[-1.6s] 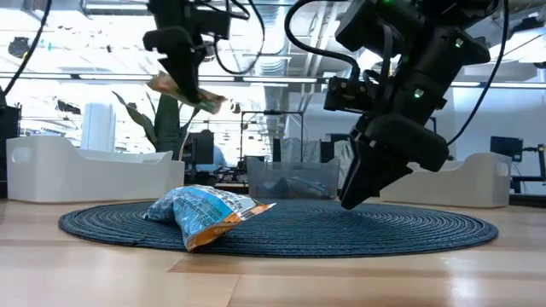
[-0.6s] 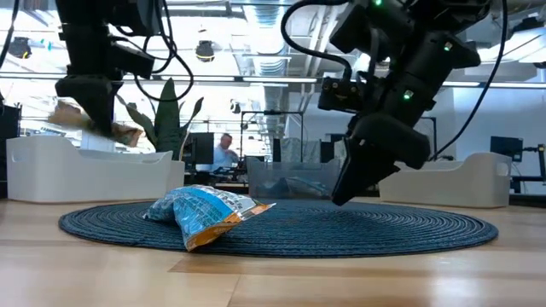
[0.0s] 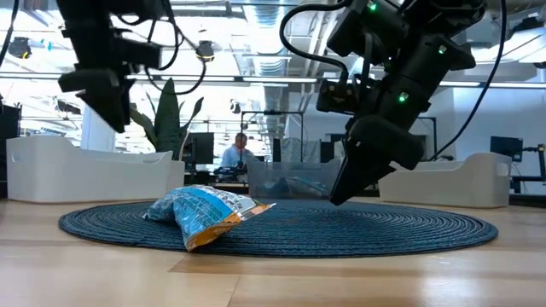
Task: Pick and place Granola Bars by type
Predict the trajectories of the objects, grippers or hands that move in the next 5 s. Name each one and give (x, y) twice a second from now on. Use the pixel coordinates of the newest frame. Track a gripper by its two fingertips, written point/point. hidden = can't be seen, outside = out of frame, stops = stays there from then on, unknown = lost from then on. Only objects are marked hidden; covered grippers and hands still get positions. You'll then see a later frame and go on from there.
robot's left gripper: (125, 125)/(119, 133) (193, 89)/(171, 86) (215, 117)/(184, 121) (223, 129)/(194, 125) (213, 132)/(180, 127) (232, 133)/(205, 135) (248, 129)/(237, 120) (246, 133)/(247, 111) (244, 133)/(248, 109) (218, 136)/(201, 115) (197, 145)/(167, 131)
robot's right gripper: (334, 204)/(333, 199) (334, 204)/(333, 199) (334, 204)/(333, 199) (335, 204)/(332, 199) (335, 204)/(333, 199) (319, 197)/(317, 191) (300, 187)/(303, 186) (293, 182)/(298, 184) (293, 181)/(296, 184) (292, 180)/(297, 185) (292, 180)/(299, 187)

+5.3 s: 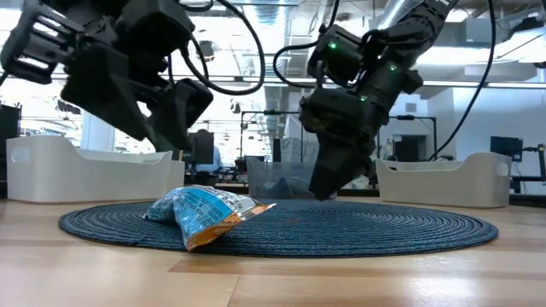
blue wrapped granola bar: (206, 214) (206, 214) (202, 213) (227, 183) (235, 120) (188, 111) (128, 117) (108, 151) (109, 162) stops
round dark blue woven placemat: (278, 228) (278, 228) (272, 229) (263, 229) stops
robot's left gripper: (185, 144)/(147, 136) (212, 179)/(169, 174) (198, 223)/(158, 221) (199, 187)/(187, 183) (218, 134)/(213, 131) (173, 71)/(172, 70) (104, 108)/(105, 107) (108, 115)/(111, 114) (152, 92)/(159, 83) (180, 34)/(187, 24) (168, 8)/outside
robot's right gripper: (311, 192)/(316, 199) (316, 195)/(320, 201) (320, 198)/(324, 203) (321, 198)/(325, 203) (322, 199)/(325, 204) (324, 200)/(326, 204) (324, 200)/(326, 204) (320, 198)/(323, 202) (278, 91)/(279, 104) (277, 3)/(277, 17) outside

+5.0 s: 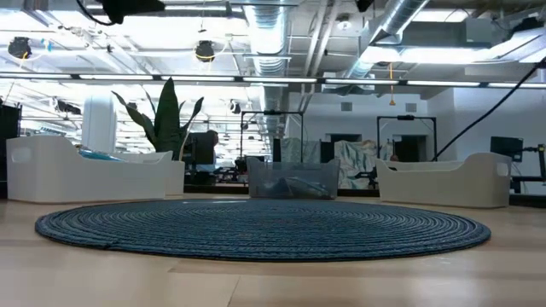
robot's left gripper: (167, 6)/outside outside (137, 8)/outside (127, 33)/(117, 19) (125, 37)/(113, 22) (133, 39)/(120, 25) (140, 34)/(127, 19) (137, 36)/(120, 20) (133, 51)/(112, 36) (132, 63)/(110, 47) (132, 63)/(110, 47)
robot's right gripper: outside outside outside/(392, 1) (415, 15)/(410, 25) (427, 30)/(422, 41) (434, 40)/(428, 51) (434, 35)/(426, 45) (435, 41)/(426, 50) (435, 44)/(426, 53) (434, 64)/(425, 74) (434, 65)/(425, 74)

